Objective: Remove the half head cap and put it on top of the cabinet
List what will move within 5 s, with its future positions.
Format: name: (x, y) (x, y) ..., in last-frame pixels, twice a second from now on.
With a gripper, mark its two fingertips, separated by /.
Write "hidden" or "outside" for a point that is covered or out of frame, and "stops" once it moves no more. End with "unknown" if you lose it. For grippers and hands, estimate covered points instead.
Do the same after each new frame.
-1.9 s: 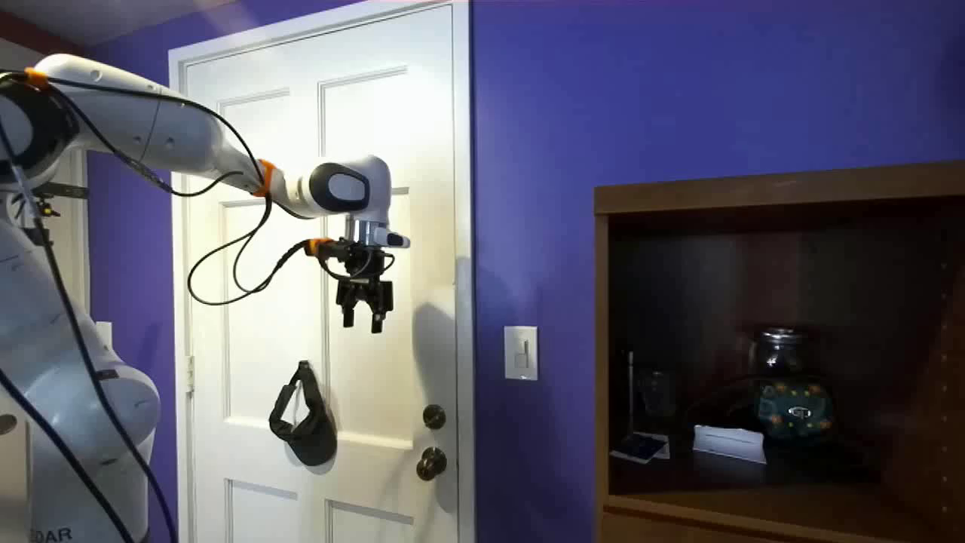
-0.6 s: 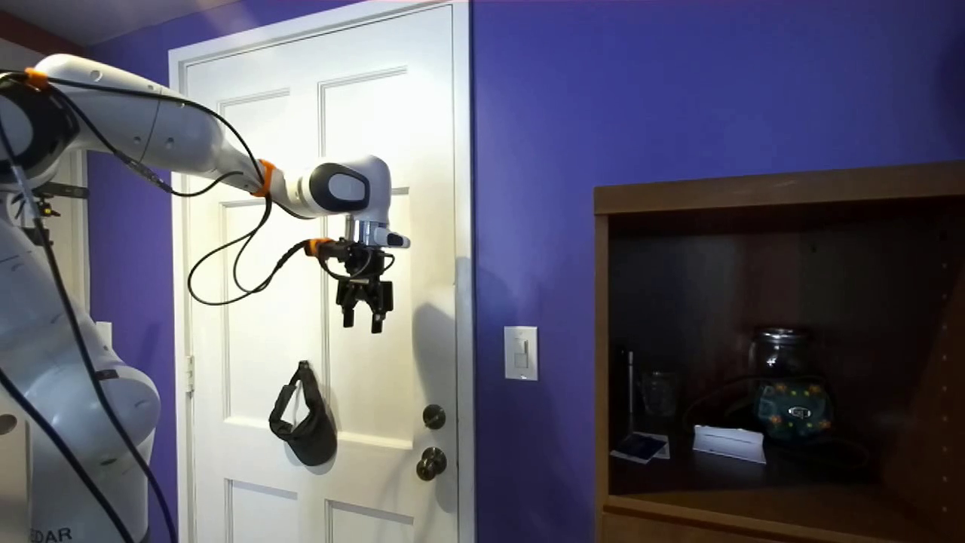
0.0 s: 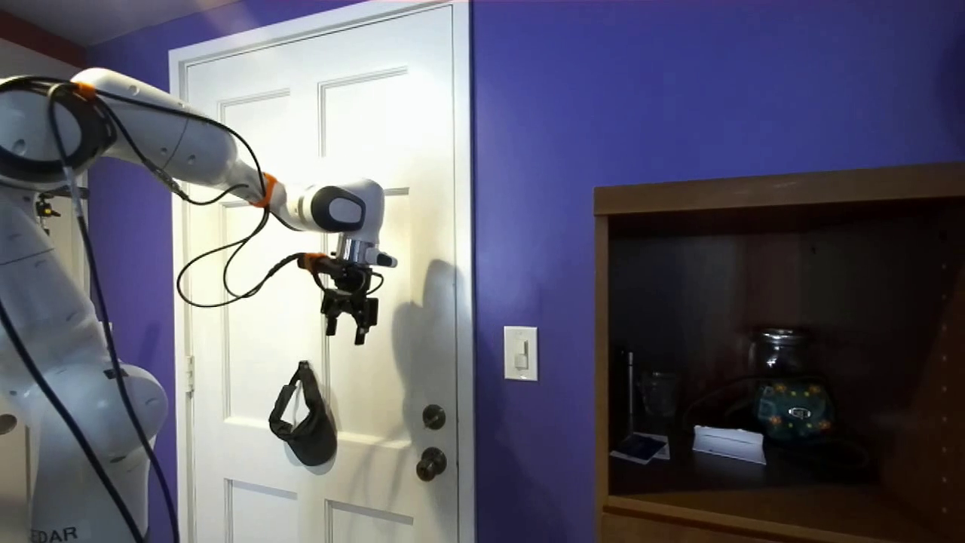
gripper: (360, 343)/(334, 336) (348, 357)/(320, 348) (347, 357)/(319, 349) (329, 363)/(297, 358) (327, 374)/(292, 375) (327, 376)/(293, 379) (326, 373)/(294, 375) (313, 375)/(285, 375) (318, 380)/(288, 379) (322, 381)/(296, 380) (317, 375)/(308, 375)

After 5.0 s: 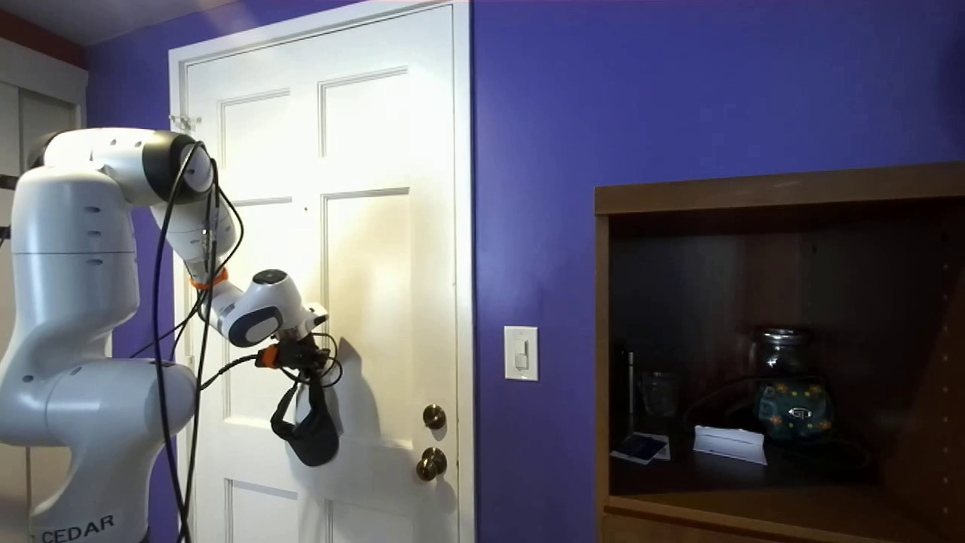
black visor cap: (308, 421) (309, 422) (311, 421) (311, 419) (300, 416) (303, 414) (316, 391) (322, 384) (319, 387) (326, 380) (341, 368)
gripper: (317, 375)/(308, 375) (315, 374)/(313, 374) (313, 372)/(312, 372) (313, 366)/(311, 366) (308, 359)/(306, 359) (309, 358)/(307, 359) (320, 329)/(318, 330) (319, 330)/(317, 331) (319, 332)/(317, 333) (331, 328)/(329, 329) (340, 313)/(339, 313)

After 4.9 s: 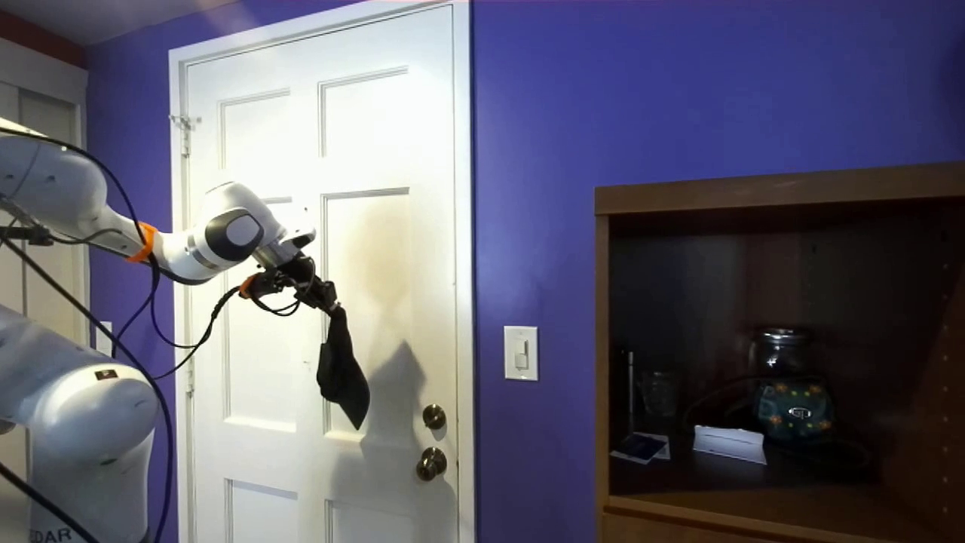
black visor cap: (342, 368) (335, 365) (342, 360) (365, 346) (388, 331) (420, 323) (474, 307) (508, 282) (510, 281) (511, 276) (532, 215)
gripper: (339, 316)/(337, 316) (341, 309)/(340, 309) (351, 305)/(350, 305) (392, 275)/(391, 275) (399, 268)/(398, 268) (419, 258)/(418, 257) (472, 231)/(472, 231) (504, 201)/(504, 201) (506, 200)/(506, 200) (507, 199)/(506, 199) (527, 126)/(526, 126)

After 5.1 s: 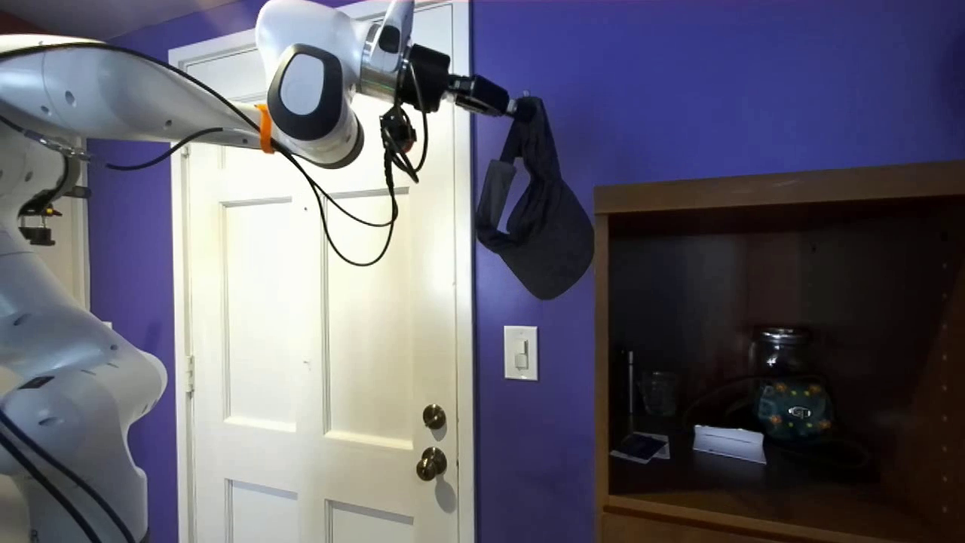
black visor cap: (535, 207) (587, 163) (597, 164) (606, 174) (606, 155) (624, 151) (642, 146) (646, 150) (659, 159) (662, 164) (670, 162)
gripper: (532, 115)/(531, 115) (597, 58)/(596, 59) (609, 54)/(608, 55) (631, 63)/(631, 63) (635, 61)/(635, 59) (668, 63)/(668, 61) (702, 82)/(702, 80) (706, 86)/(706, 83) (728, 118)/(728, 115) (731, 140)/(732, 136) (739, 148)/(749, 132)

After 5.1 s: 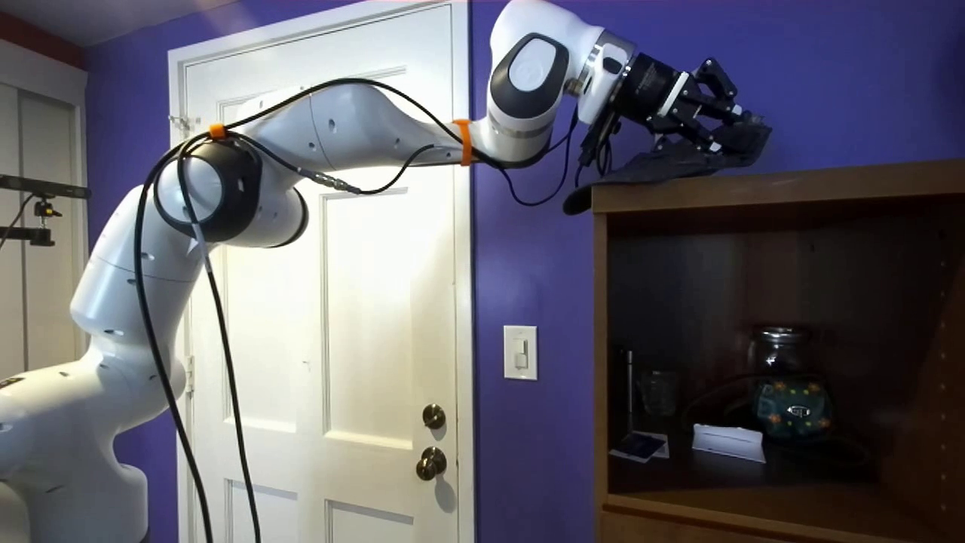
black visor cap: (671, 161) (680, 155) (667, 162) (657, 168) (650, 171) (644, 175) (644, 175) (643, 174) (643, 174) (651, 170) (661, 167)
gripper: (738, 150)/(751, 128) (722, 148)/(755, 94) (690, 187)/(743, 135) (694, 186)/(752, 136) (706, 181)/(739, 156) (725, 161)/(725, 160) (725, 155)/(726, 154) (711, 170)/(712, 170) (727, 151)/(728, 151) (730, 152)/(730, 151) (730, 133)/(731, 132)

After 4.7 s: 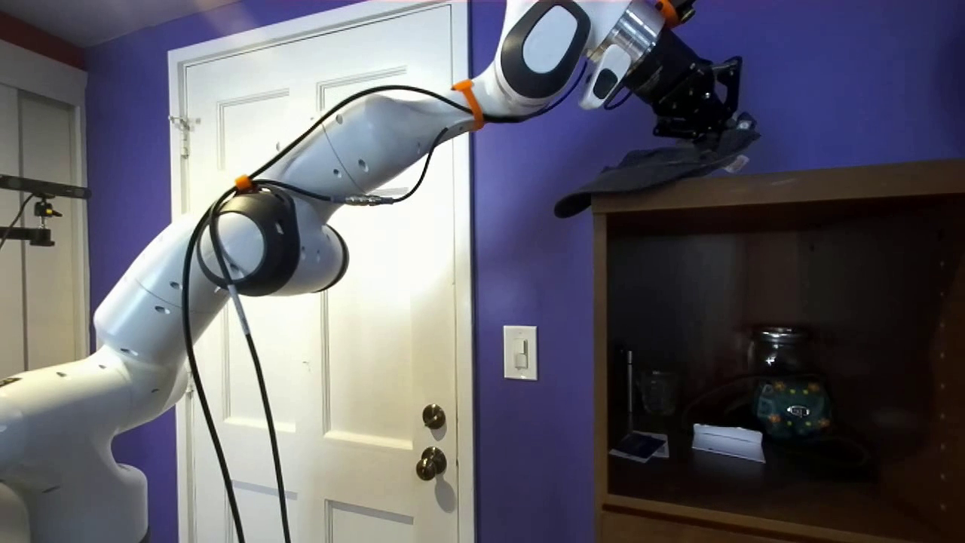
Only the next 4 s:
black visor cap: (659, 167) (663, 166) (657, 170) (650, 175) stops
gripper: (739, 139)/(740, 139) (714, 138)/(718, 136) (670, 161)/(699, 150) (643, 170)/(683, 165) (630, 146)/(673, 139) (597, 108)/(647, 79) (558, 124)/(610, 94) (526, 129)/(576, 101) (525, 124)/(567, 98)

